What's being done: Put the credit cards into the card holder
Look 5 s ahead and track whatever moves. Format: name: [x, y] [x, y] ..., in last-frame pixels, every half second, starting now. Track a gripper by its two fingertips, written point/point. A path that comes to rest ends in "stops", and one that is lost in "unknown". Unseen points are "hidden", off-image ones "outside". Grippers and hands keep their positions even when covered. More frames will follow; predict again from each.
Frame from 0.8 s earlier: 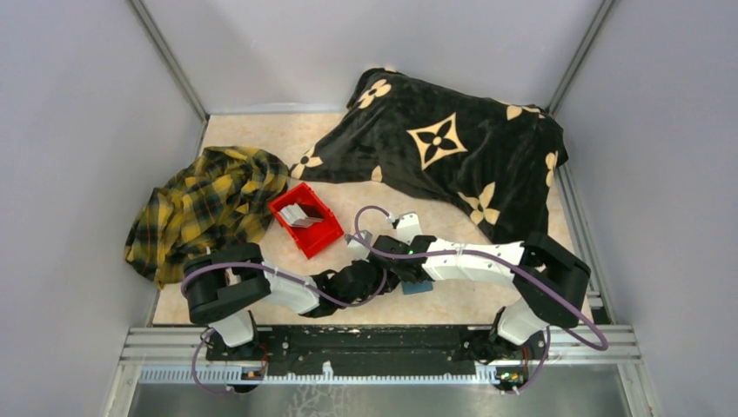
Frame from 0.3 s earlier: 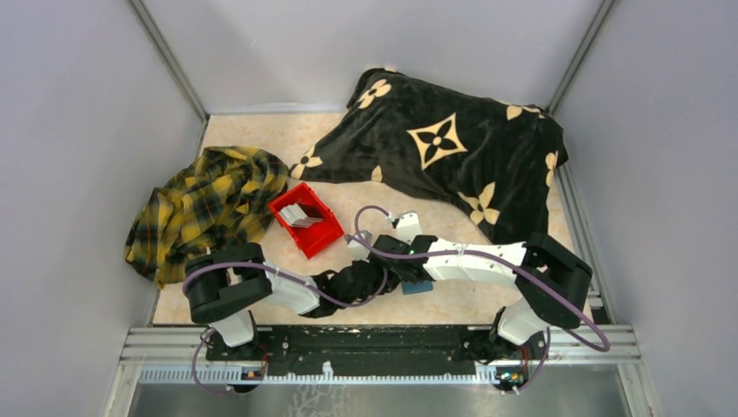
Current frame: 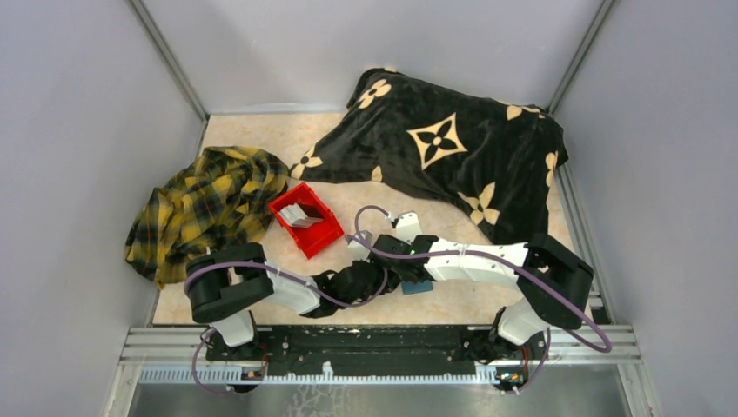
robot's left gripper: [396, 276]/[404, 275] [396, 275]/[404, 275] [397, 275]/[404, 275] [397, 276]/[404, 275] [397, 278]/[402, 277] [397, 278]/[402, 278] [399, 278]/[402, 277] [399, 278]/[402, 277] [390, 276]/[398, 275] [369, 263]/[381, 263] [323, 262]/[343, 260]
robot's right gripper: [420, 267]/[421, 266] [417, 268]/[418, 268] [417, 269]/[417, 268] [416, 270]/[416, 270] [415, 271]/[416, 271] [414, 271]/[415, 270] [413, 269]/[414, 269] [412, 267]/[412, 267] [400, 262]/[416, 255] [417, 242]/[442, 239] [438, 232]/[474, 236]

